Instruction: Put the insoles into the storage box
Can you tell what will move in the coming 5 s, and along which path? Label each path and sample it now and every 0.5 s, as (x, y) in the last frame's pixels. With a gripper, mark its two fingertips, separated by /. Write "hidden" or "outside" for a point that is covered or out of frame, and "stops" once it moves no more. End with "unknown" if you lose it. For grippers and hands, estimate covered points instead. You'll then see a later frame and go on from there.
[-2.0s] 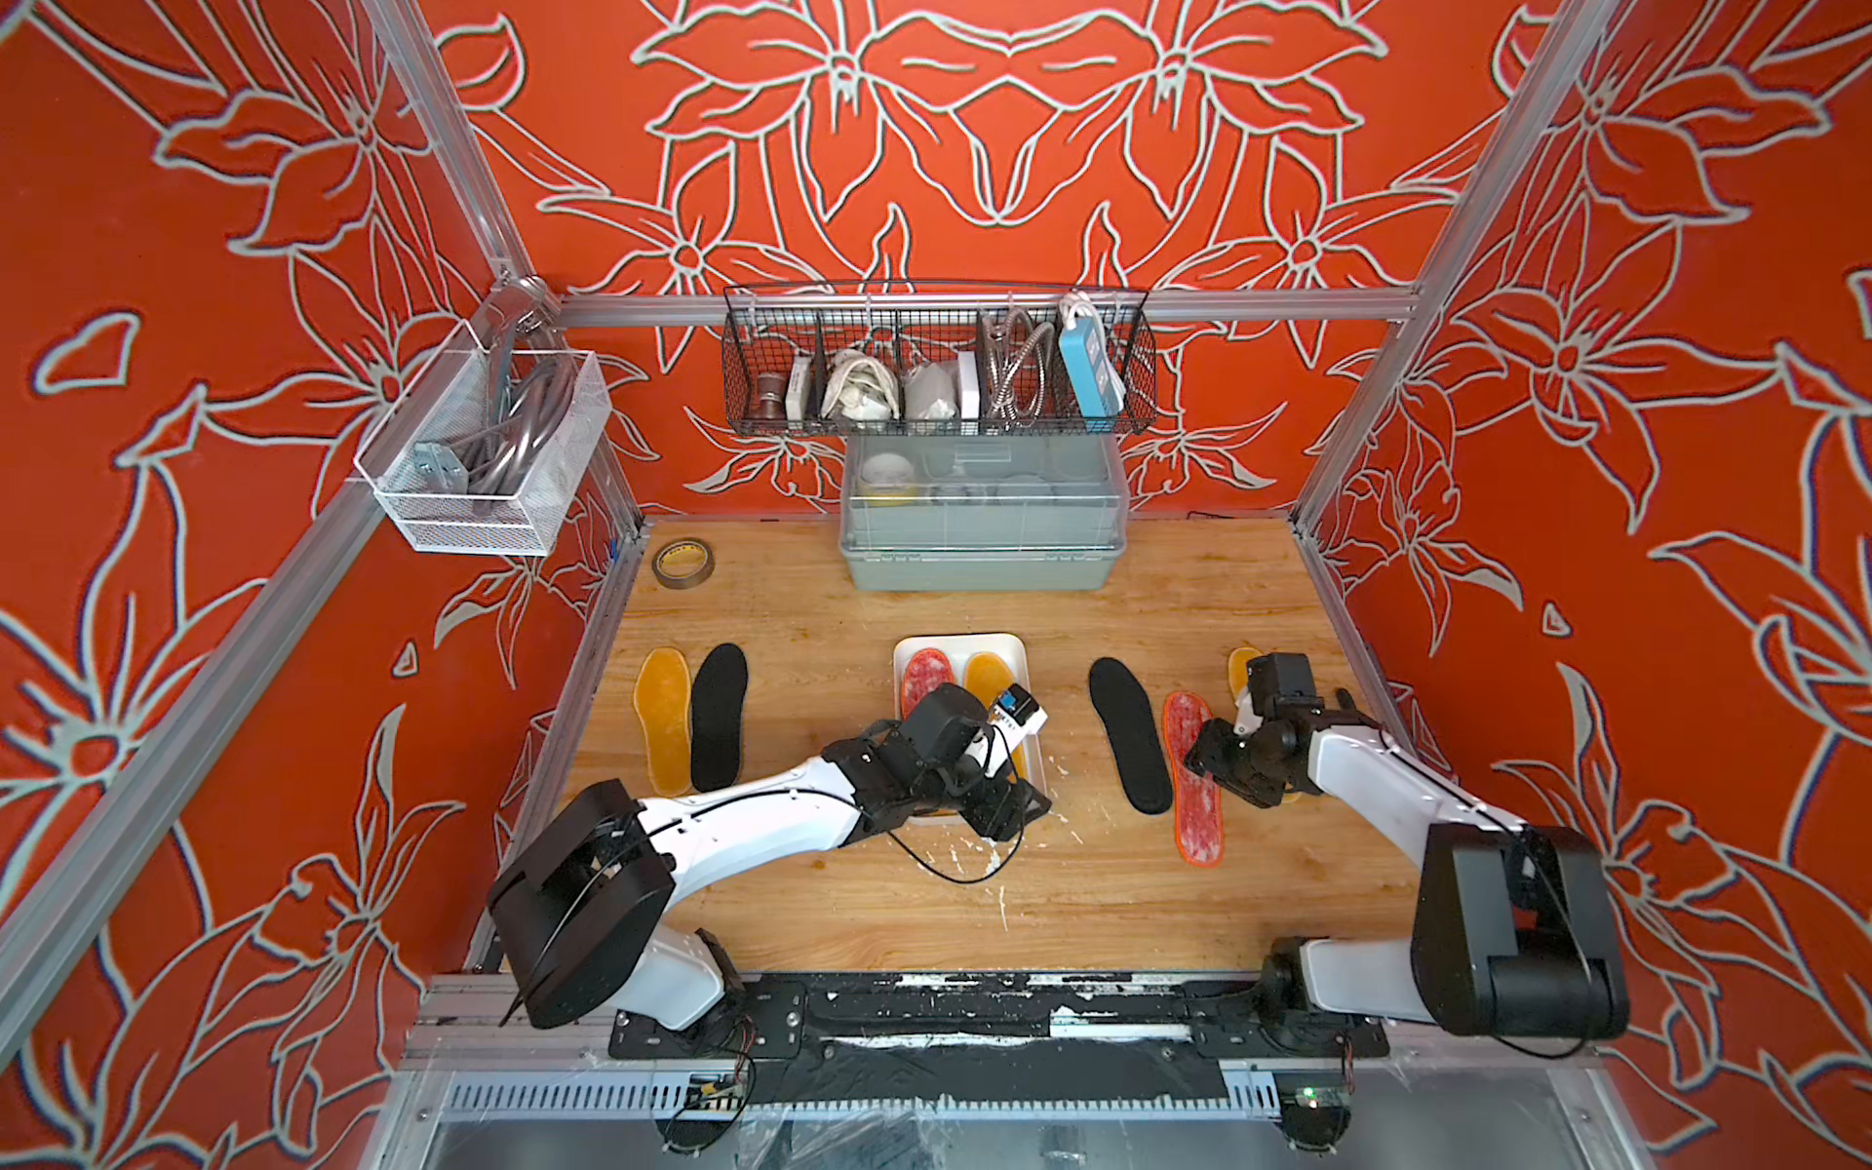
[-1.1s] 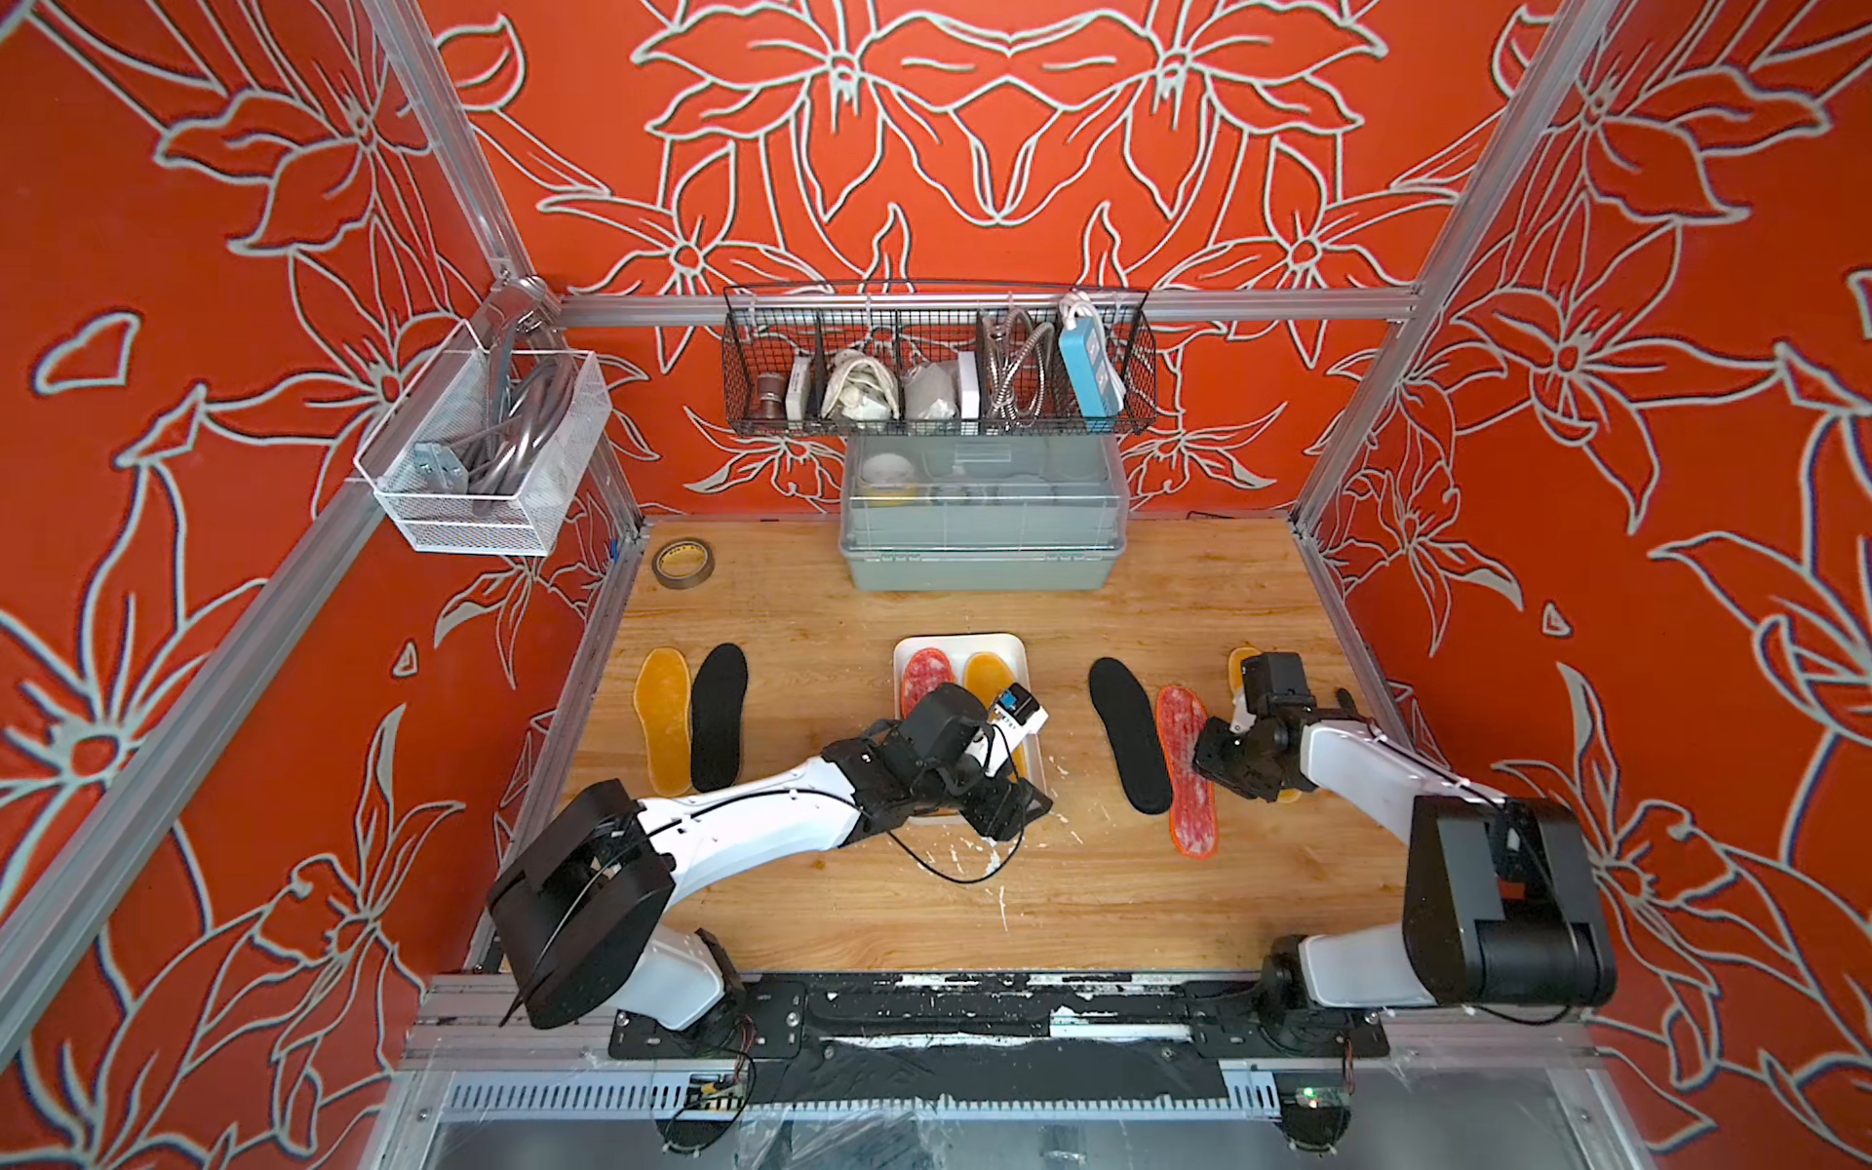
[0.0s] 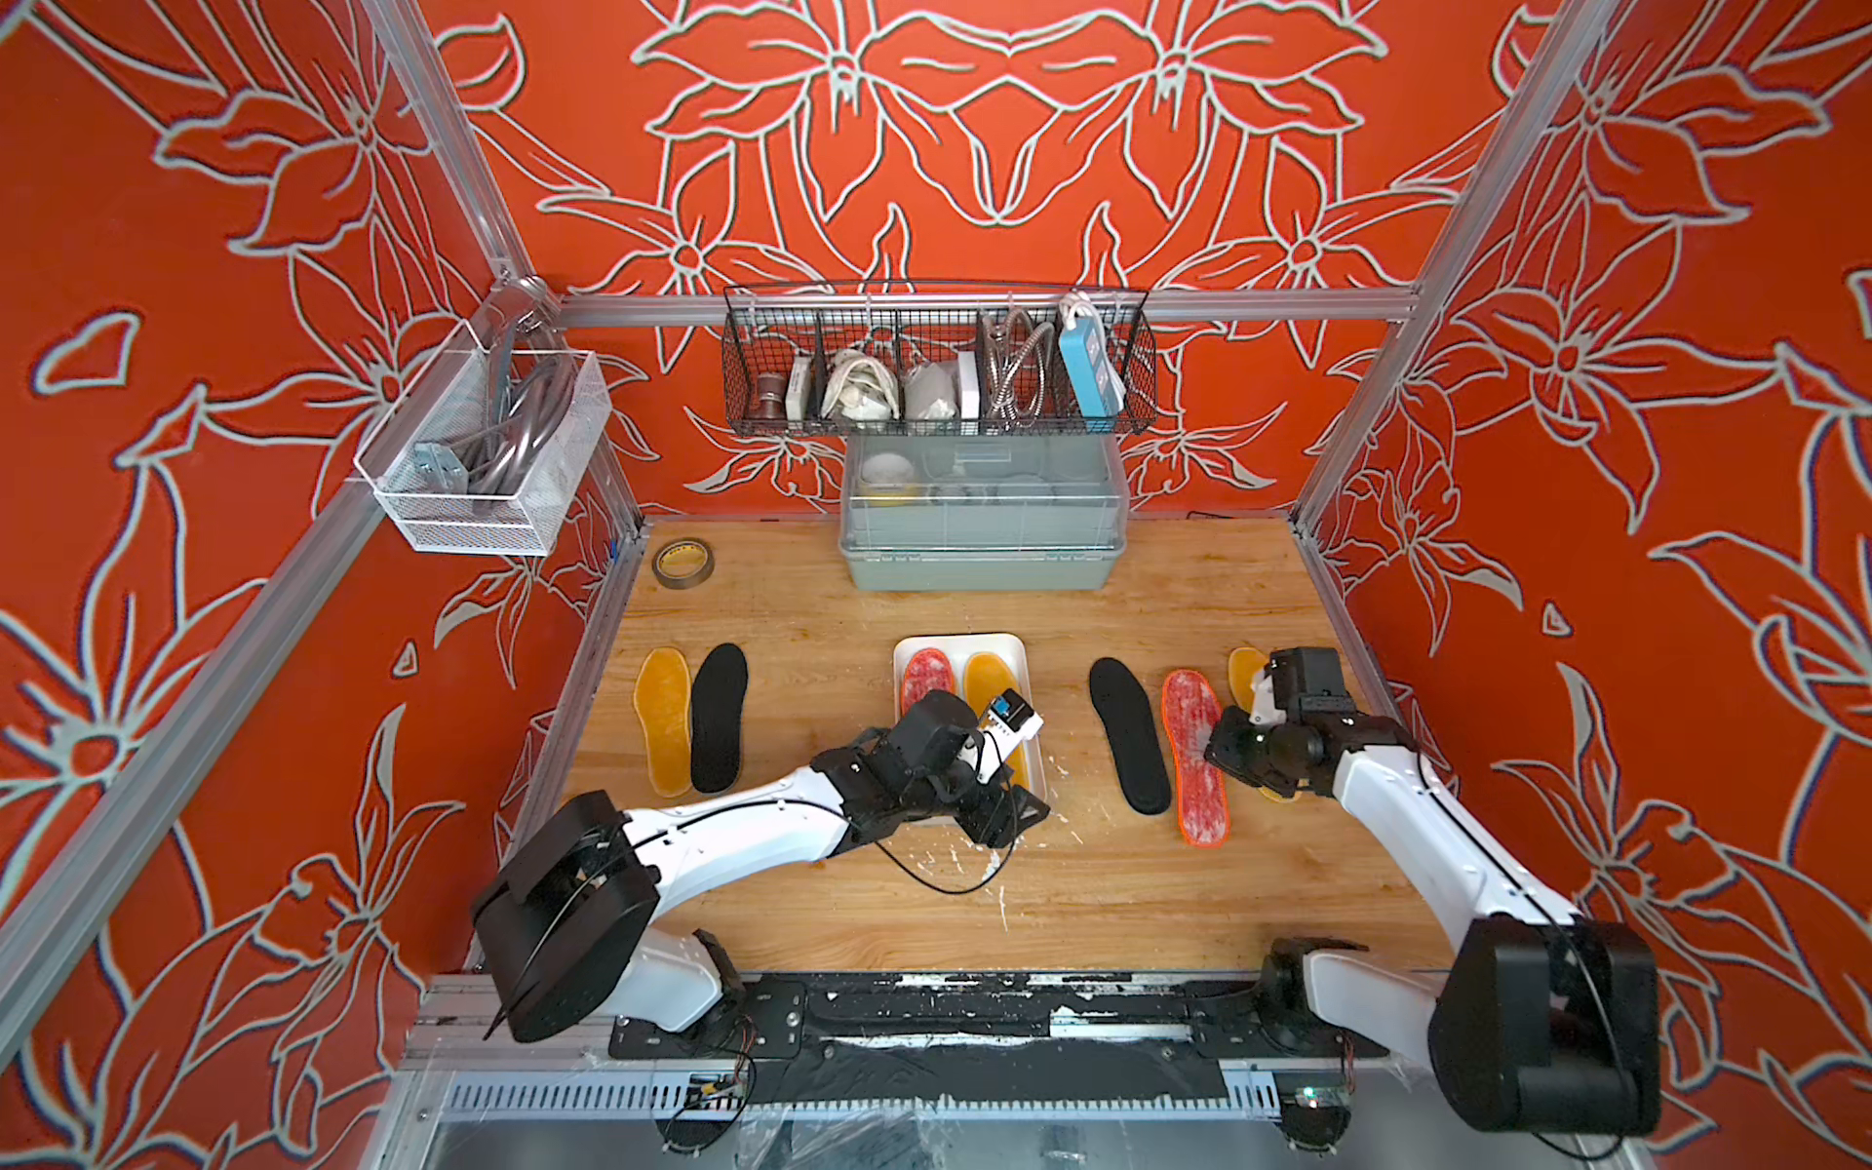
red patterned insole: (1193, 755) (1114, 729) (1035, 705) (1002, 715) stops
robot's left gripper: (1013, 777)/(1046, 812) (906, 705)/(944, 717) (879, 740)/(917, 750) (876, 732)/(914, 743) (876, 732)/(914, 743) (875, 732)/(914, 743) (864, 732)/(904, 741) (735, 700)/(777, 682) (695, 709)/(735, 684) (714, 724)/(755, 697) (733, 725)/(772, 697)
robot's right gripper: (1212, 752)/(1215, 754) (1134, 723)/(1136, 724) (1050, 700)/(1052, 701) (1015, 707)/(1017, 708) (1010, 717)/(1012, 718) (1008, 712)/(1018, 715) (1013, 682)/(1043, 688) (1053, 741)/(1095, 731) (1053, 734)/(1095, 722) (1058, 729)/(1099, 717) (1069, 727)/(1112, 715)

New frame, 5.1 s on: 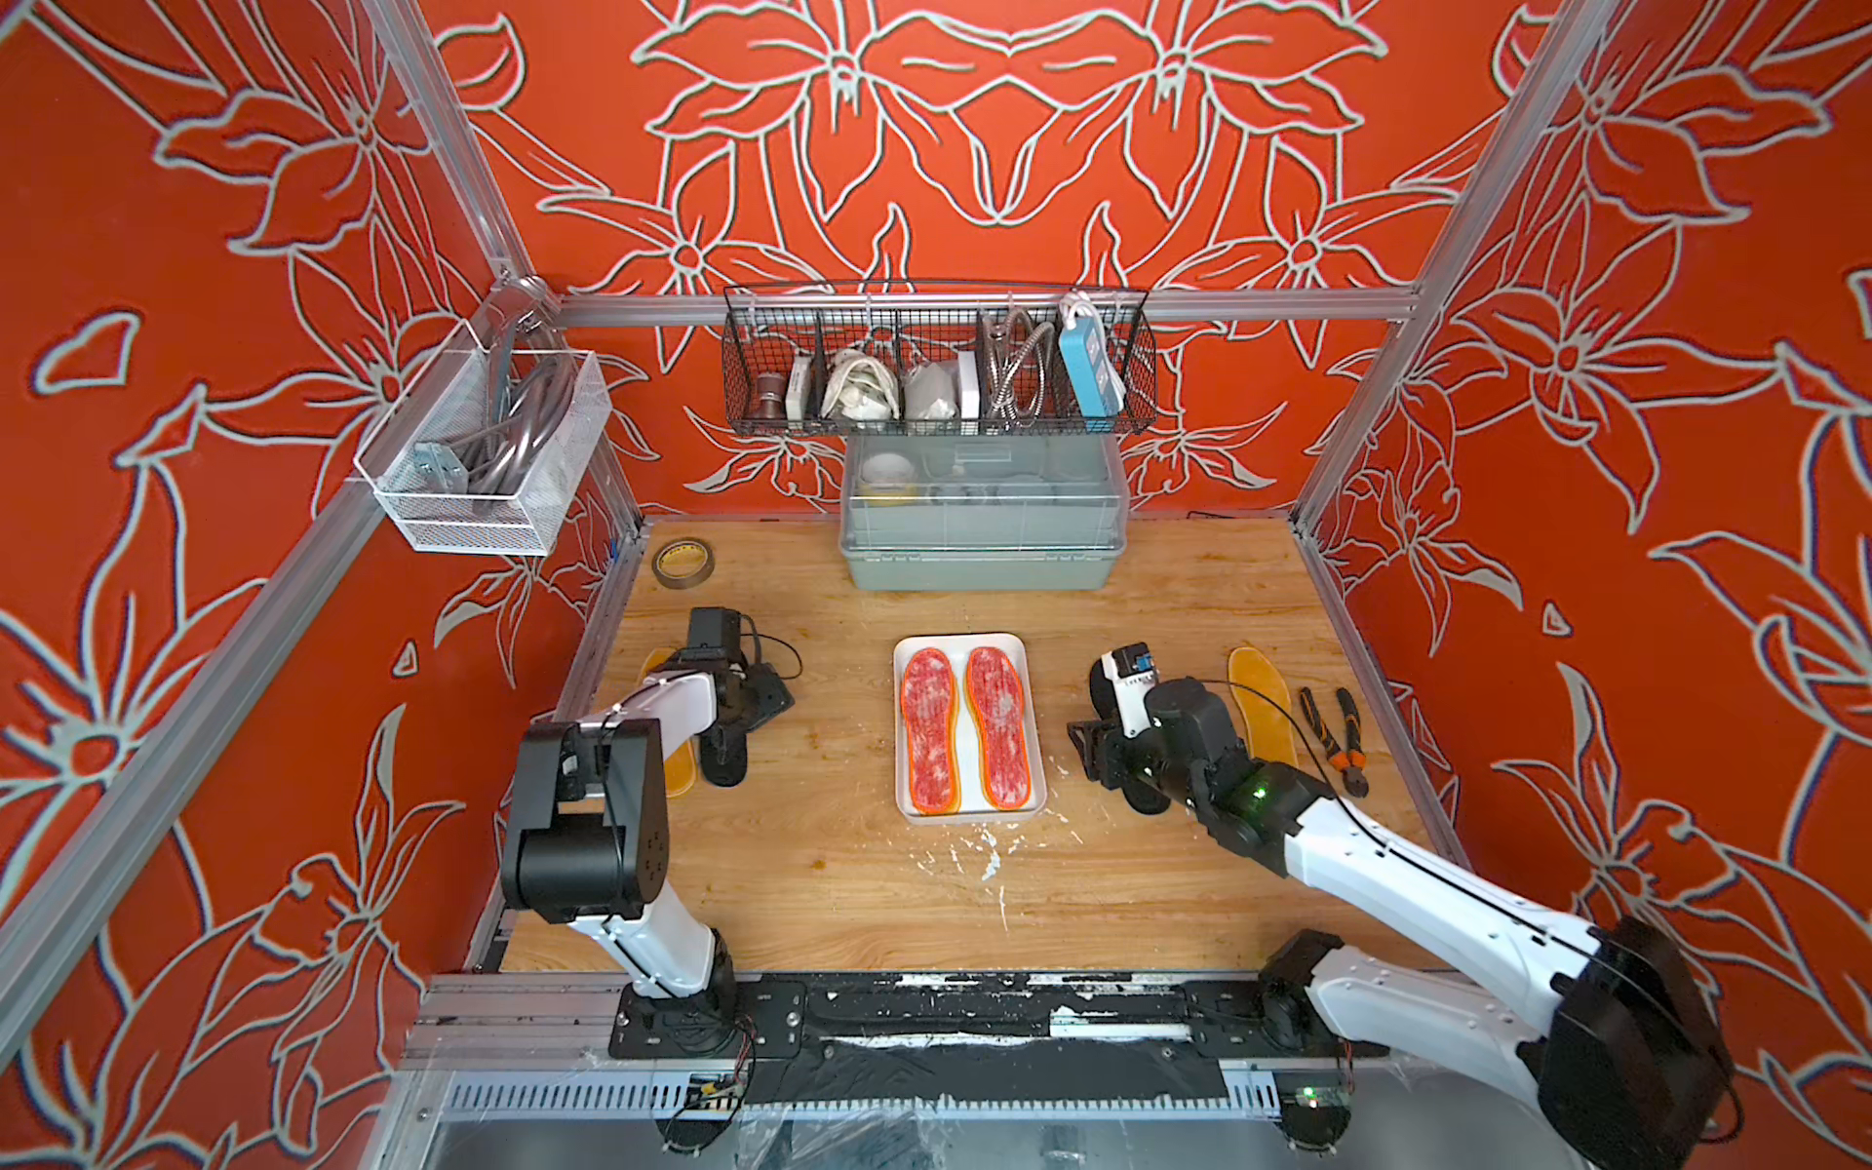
black insole: (722, 714) (740, 714) (746, 711) (749, 711) (766, 719) (790, 740) (791, 739) (804, 733) (823, 729) (827, 721) (846, 718)
robot's left gripper: (747, 726)/(785, 699) (784, 733)/(823, 706) (716, 684)/(756, 658) (719, 715)/(765, 688) (746, 733)/(782, 705) (770, 765)/(804, 733) (755, 759)/(785, 725) (787, 731)/(790, 729) (798, 727)/(800, 725) (797, 715)/(798, 713) (822, 711)/(824, 709)
robot's right gripper: (1069, 727)/(1112, 715) (1068, 727)/(1111, 715) (1065, 729)/(1108, 717) (1066, 726)/(1108, 714) (1066, 726)/(1108, 714) (1059, 731)/(1101, 718) (1048, 734)/(1088, 717) (1047, 734)/(1087, 717) (1021, 733)/(1059, 717) (1006, 739)/(1041, 726) (1016, 741)/(1062, 721)

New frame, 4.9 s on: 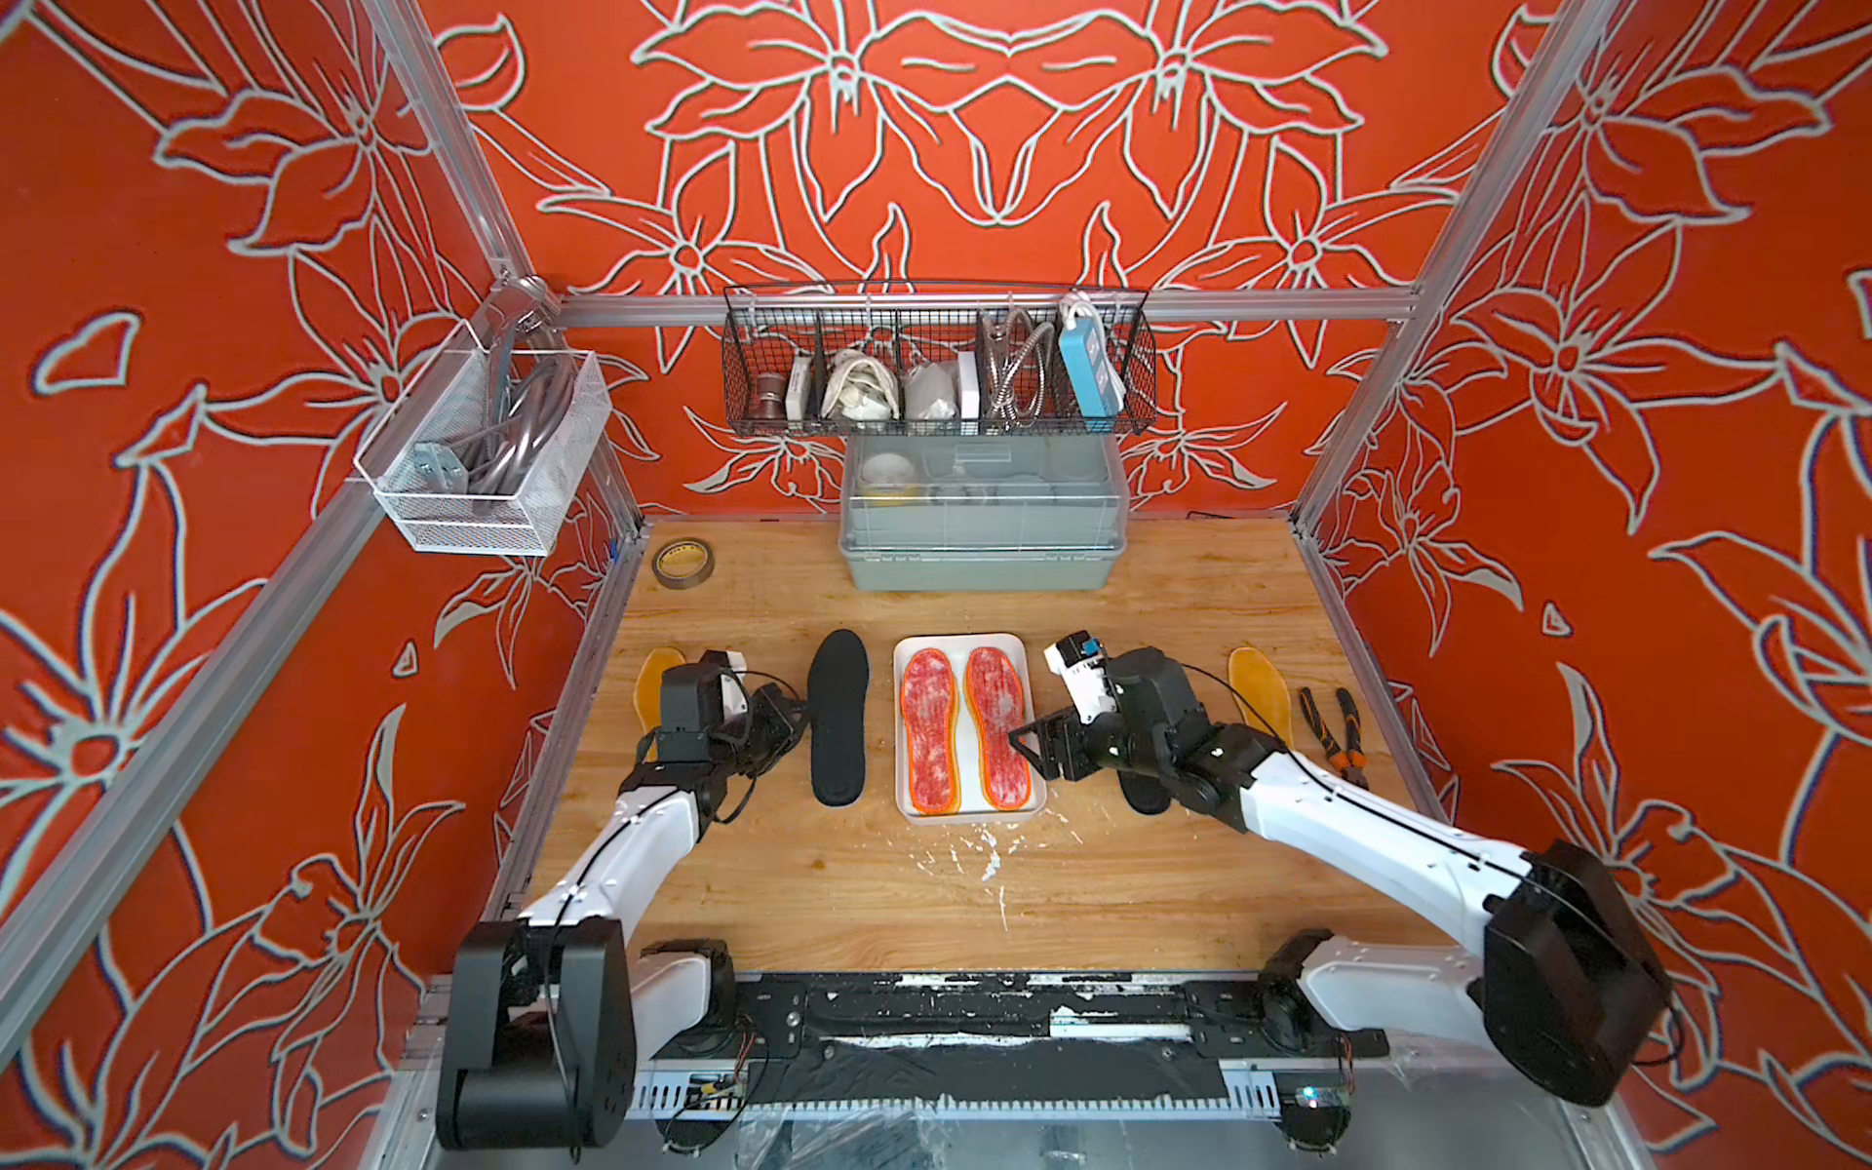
black insole: (837, 717) (883, 722) (920, 718) stops
robot's left gripper: (811, 710)/(812, 708) (858, 713)/(859, 711) (894, 709)/(895, 707) (897, 719)/(899, 718) (902, 719)/(904, 718) (903, 718)/(912, 710) (889, 692)/(917, 679) (976, 664)/(1031, 687) (1027, 727)/(1076, 769) (1031, 725)/(1079, 768) (1013, 729)/(1063, 771)
robot's right gripper: (1010, 739)/(1050, 722) (1053, 762)/(1106, 738) (1065, 755)/(1120, 732) (1065, 754)/(1120, 731) (1064, 756)/(1119, 732) (1063, 756)/(1118, 733) (1092, 711)/(1146, 706) (1140, 723)/(1181, 737) (1139, 736)/(1177, 750) (1136, 730)/(1155, 737) (1141, 732)/(1143, 733)

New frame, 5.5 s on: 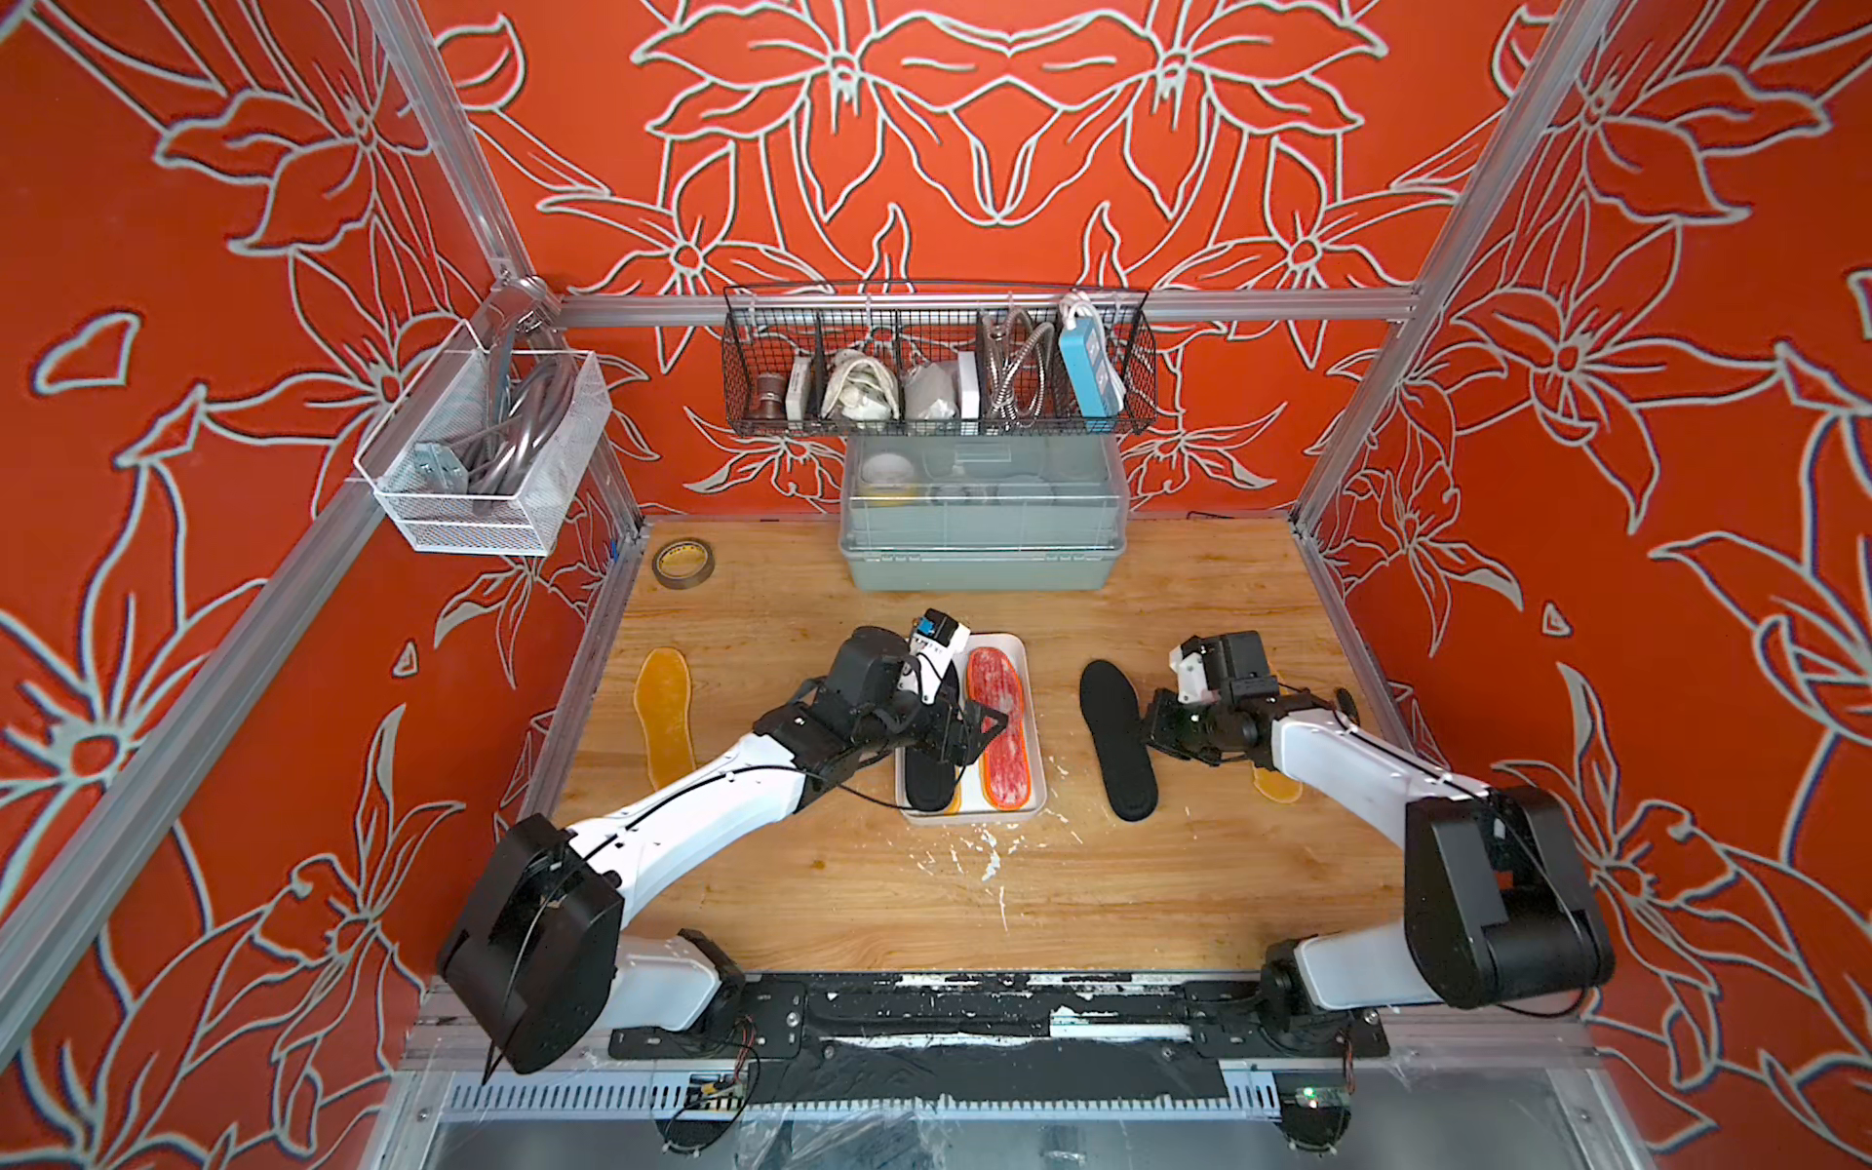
black insole: (1117, 737) (1102, 729) (1086, 722) (1071, 714) (1006, 693) (1000, 702) (997, 711) stops
robot's left gripper: (957, 697)/(1006, 722) (926, 712)/(974, 730) (897, 722)/(949, 734) (870, 739)/(926, 750) (863, 735)/(920, 749) (863, 736)/(920, 750) (861, 736)/(919, 749) (860, 735)/(918, 749) (832, 724)/(898, 729) (680, 677)/(735, 638) (636, 728)/(679, 682)
robot's right gripper: (1136, 730)/(1138, 731) (1135, 730)/(1136, 731) (1126, 727)/(1127, 728) (1092, 706)/(1093, 707) (1027, 688)/(1028, 689) (1017, 694)/(1018, 694) (1015, 704)/(1016, 705) (1012, 714)/(1022, 720) (1031, 677)/(1066, 686) (1098, 717)/(1141, 723) (1099, 726)/(1143, 731)

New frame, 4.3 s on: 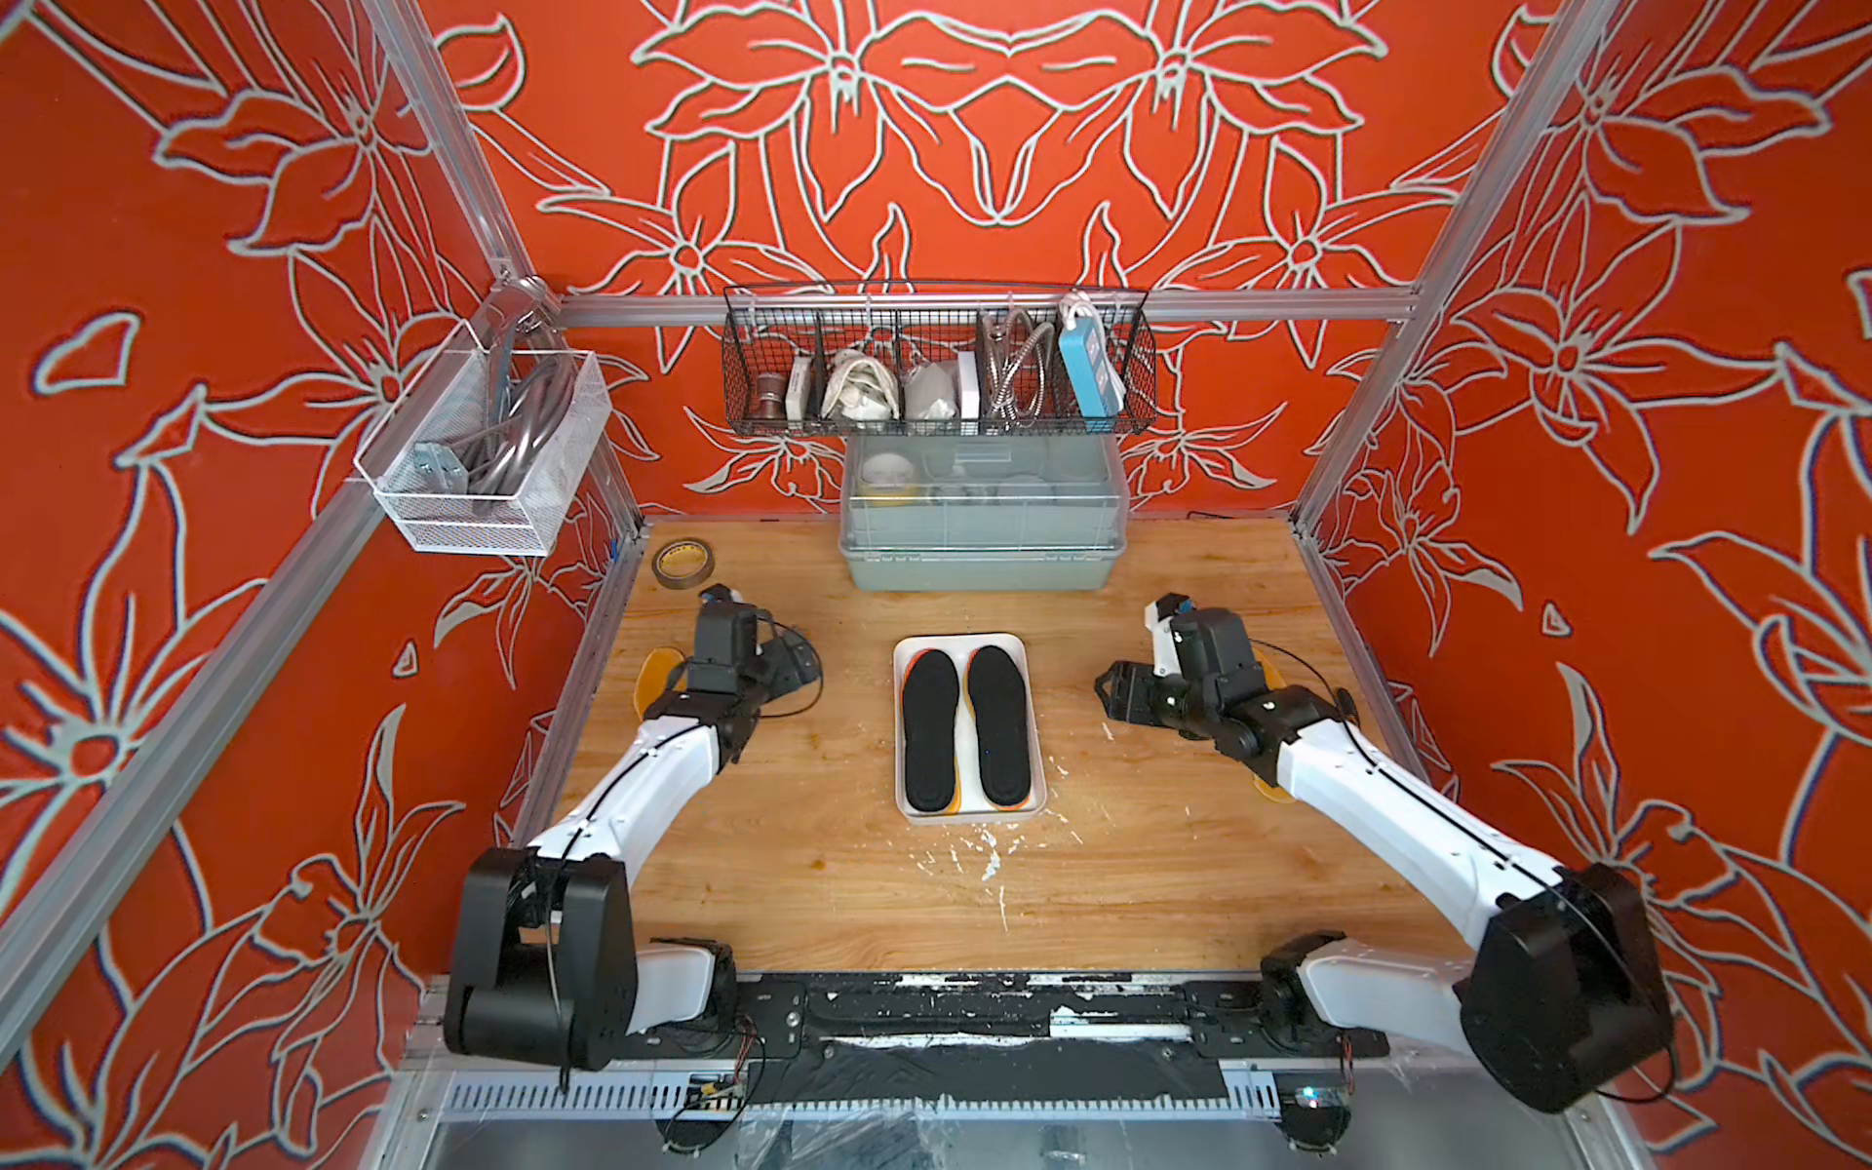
yellow insole: (667, 720) (667, 720) (696, 711) (796, 690) (799, 690) (800, 690) (806, 707) (798, 738) (787, 743) (792, 725) (861, 731)
robot's left gripper: (746, 672)/(805, 645) (625, 722)/(673, 671) (673, 715)/(693, 694) (794, 711)/(816, 698) (794, 714)/(815, 702) (769, 669)/(804, 649) (832, 681)/(859, 675) (777, 751)/(811, 735) (717, 773)/(766, 728) (743, 694)/(790, 661) (830, 678)/(880, 665)
robot's right gripper: (1094, 685)/(1138, 691) (1098, 730)/(1141, 735) (1104, 717)/(1148, 722) (1110, 731)/(1153, 736) (1111, 728)/(1154, 733) stops

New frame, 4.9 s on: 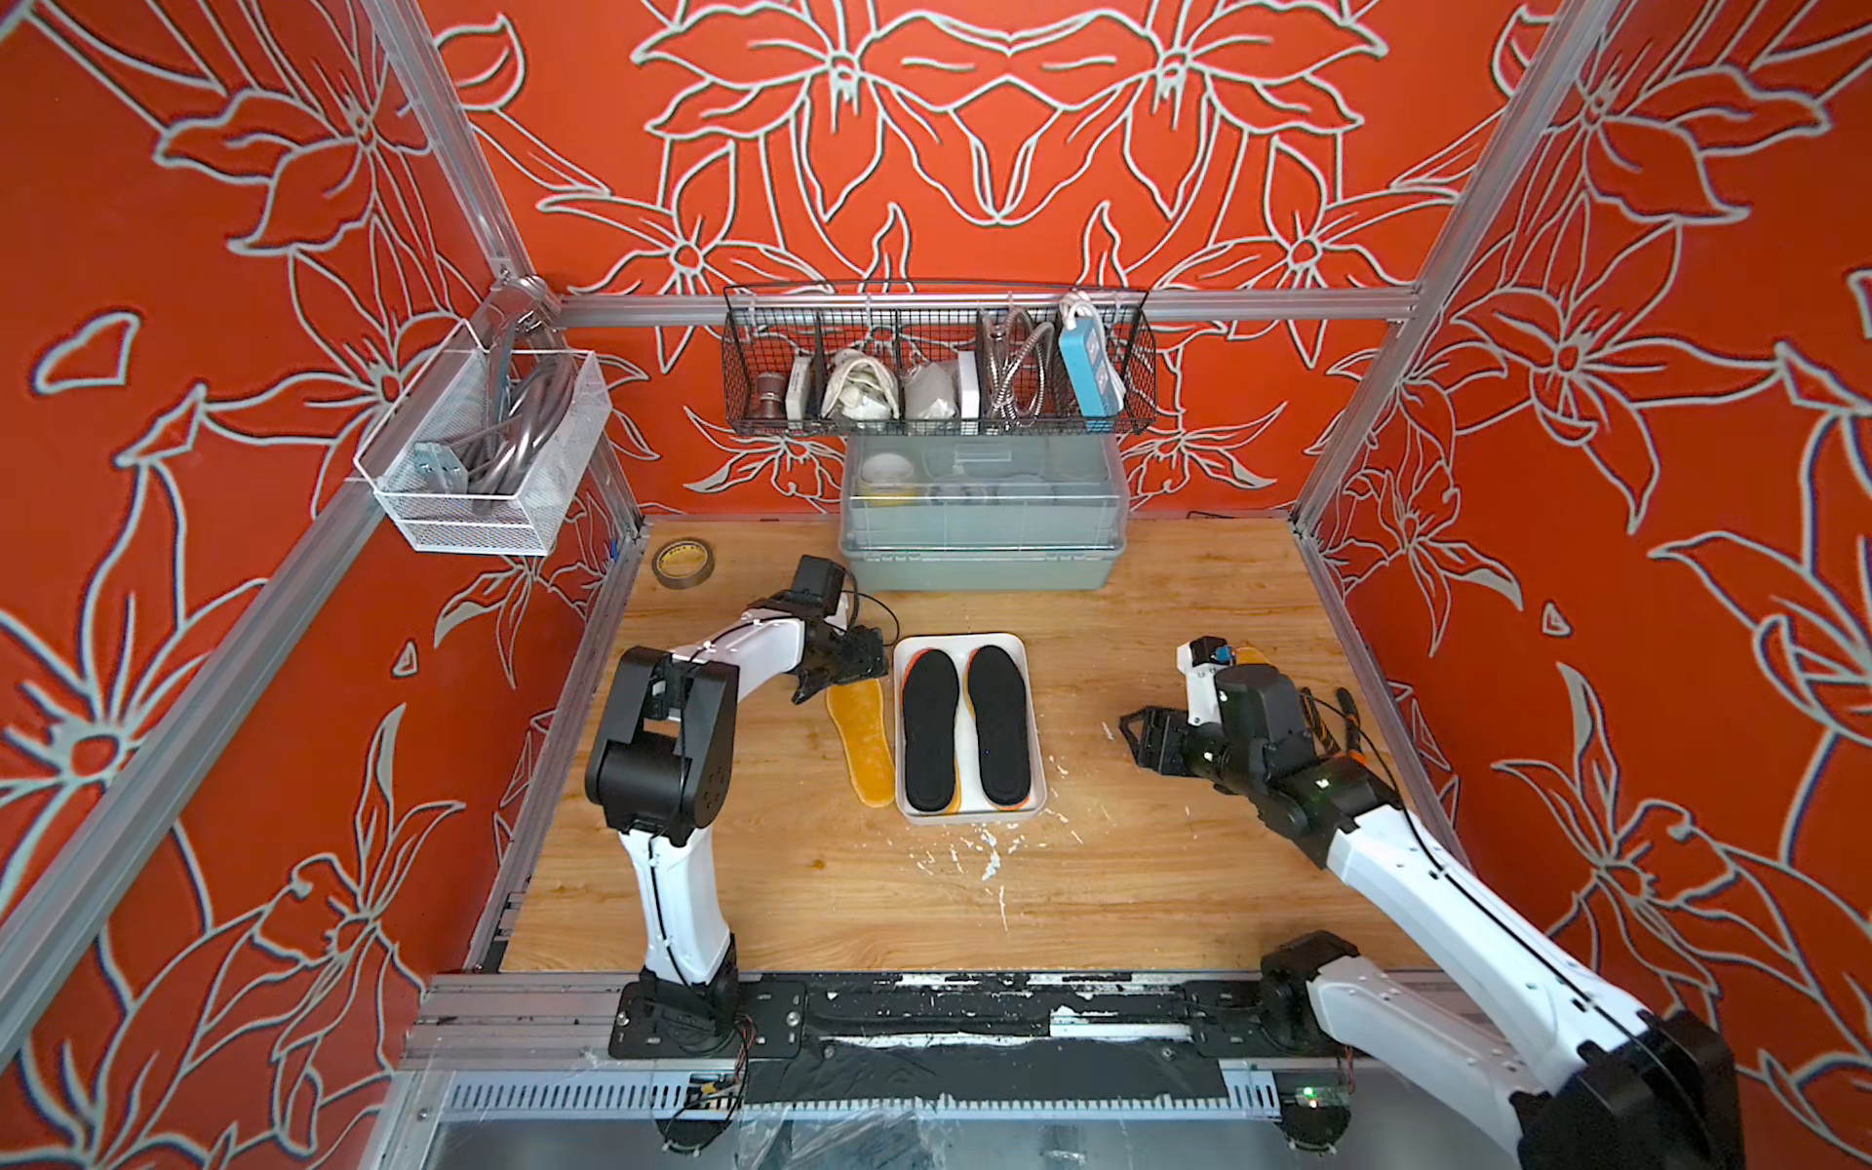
yellow insole: (860, 731) (865, 731) (856, 735) (846, 738) (850, 720) (861, 720) (872, 720) (878, 720) (906, 709) (947, 708) (962, 719)
robot's left gripper: (835, 676)/(883, 663) (799, 730)/(852, 709) (837, 724)/(844, 722) (818, 731)/(821, 730) (828, 711)/(830, 710) (850, 707)/(852, 706) (852, 711)/(854, 710) (855, 713)/(856, 712) (818, 721)/(851, 704) (842, 766)/(900, 772) (833, 748)/(893, 762)
robot's right gripper: (1122, 722)/(1166, 727) (1120, 733)/(1164, 734) (1116, 737)/(1159, 737) (1114, 738)/(1157, 738) (1111, 737)/(1154, 739) (1085, 731)/(1124, 730) (932, 699)/(948, 699) (879, 709)/(885, 710) (902, 705)/(903, 706) (977, 704)/(979, 705) (966, 714)/(967, 715)

